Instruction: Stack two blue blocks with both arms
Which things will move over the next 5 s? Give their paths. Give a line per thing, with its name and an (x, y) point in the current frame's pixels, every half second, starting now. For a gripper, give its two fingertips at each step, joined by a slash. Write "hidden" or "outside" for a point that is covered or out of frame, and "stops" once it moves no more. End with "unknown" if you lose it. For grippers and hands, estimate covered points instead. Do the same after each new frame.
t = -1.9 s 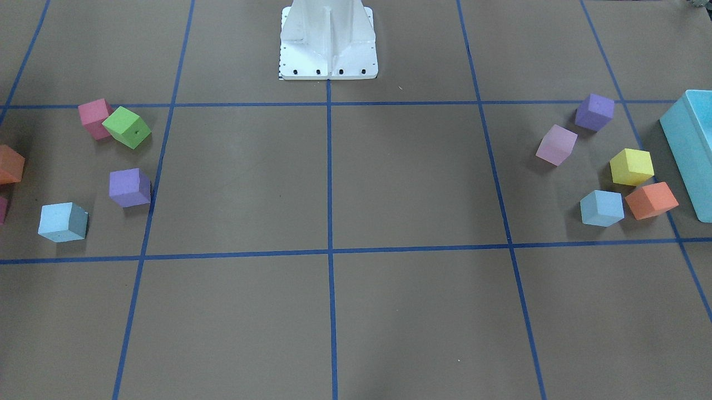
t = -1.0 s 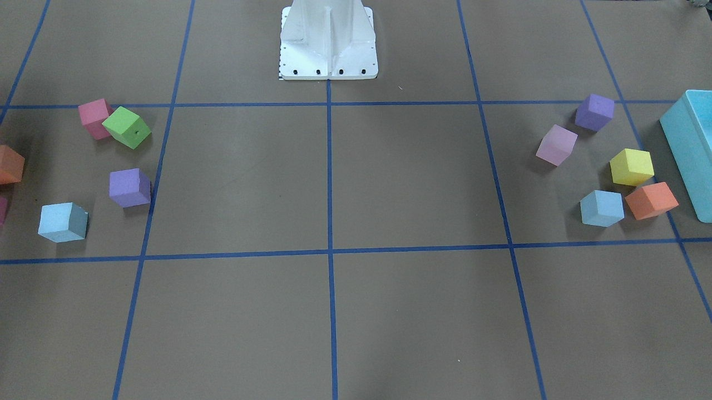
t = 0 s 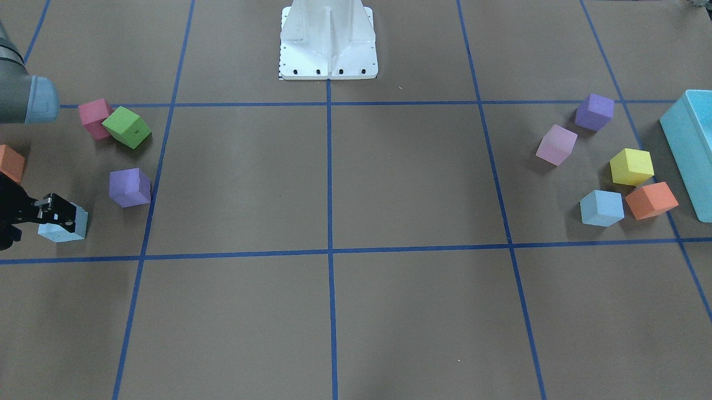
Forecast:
light blue block: (63, 222) (63, 222) (63, 222) (63, 222) (64, 222) (64, 223) (65, 223) (69, 223) (73, 221) (150, 207) (226, 192)
robot's right gripper: (72, 228)/(22, 237) (79, 223)/(30, 230) (78, 220)/(31, 228) (80, 220)/(34, 229) (81, 223)/(36, 232) (83, 223)/(39, 232) (90, 223)/(49, 231) (89, 225)/(61, 230) (87, 223)/(58, 229) (109, 216)/(76, 222) (219, 198)/(188, 200)

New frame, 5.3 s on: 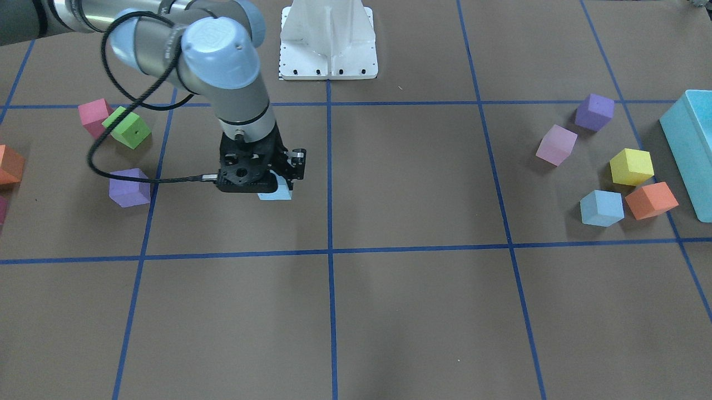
light blue block: (276, 182) (315, 179) (329, 178) stops
robot's left gripper: outside outside outside outside outside outside/(705, 208) (680, 223)/(638, 216) (647, 223)/(607, 217) (644, 220)/(604, 215) (641, 215)/(602, 210) (629, 212)/(591, 208)
robot's right gripper: (288, 186)/(259, 186) (338, 182)/(313, 182) (342, 182)/(318, 180) (342, 182)/(316, 180) (320, 208)/(279, 208) (187, 239)/(137, 243) (3, 232)/outside outside outside outside outside

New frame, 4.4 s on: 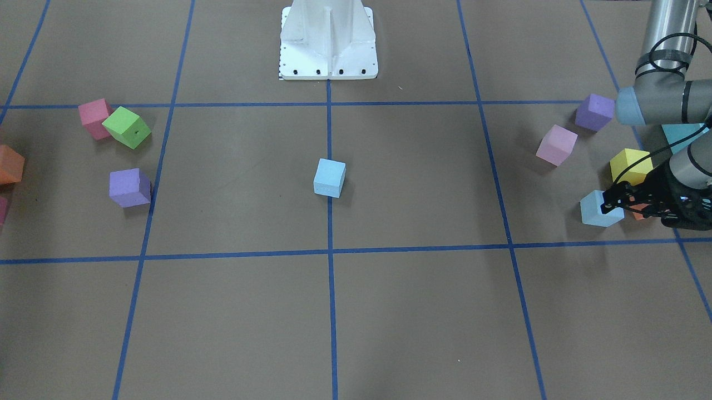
light blue block: (602, 208) (602, 208) (602, 208) (601, 208) (600, 209) (598, 210) (560, 203) (491, 191) (422, 179) (385, 175) (356, 174)
robot's left gripper: (644, 216)/(605, 211) (630, 213)/(593, 209) (628, 211)/(591, 207) (623, 211)/(586, 207) (617, 211)/(586, 208) (612, 212)/(588, 209) (597, 211)/(573, 208) (539, 200)/(512, 199) (440, 177)/(413, 178) (368, 173)/(340, 174) (343, 172)/(317, 173)

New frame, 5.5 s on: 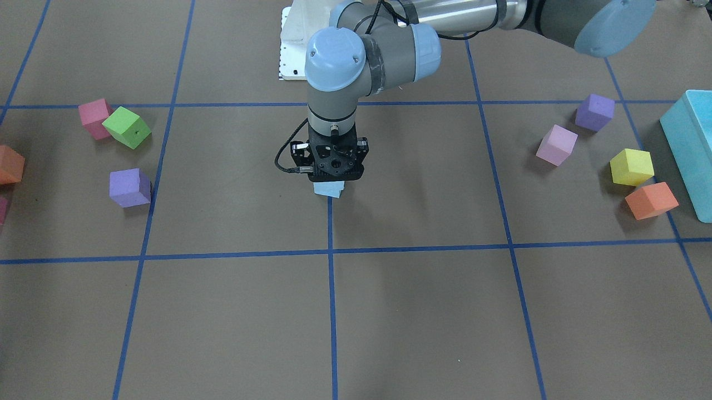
robot's left gripper: (345, 171)/(318, 173) (345, 171)/(319, 172) (344, 169)/(319, 170) (345, 168)/(319, 168) (346, 166)/(318, 166) (356, 162)/(316, 163) (399, 151)/(353, 147) (537, 157)/(485, 151) outside/(661, 153) outside outside

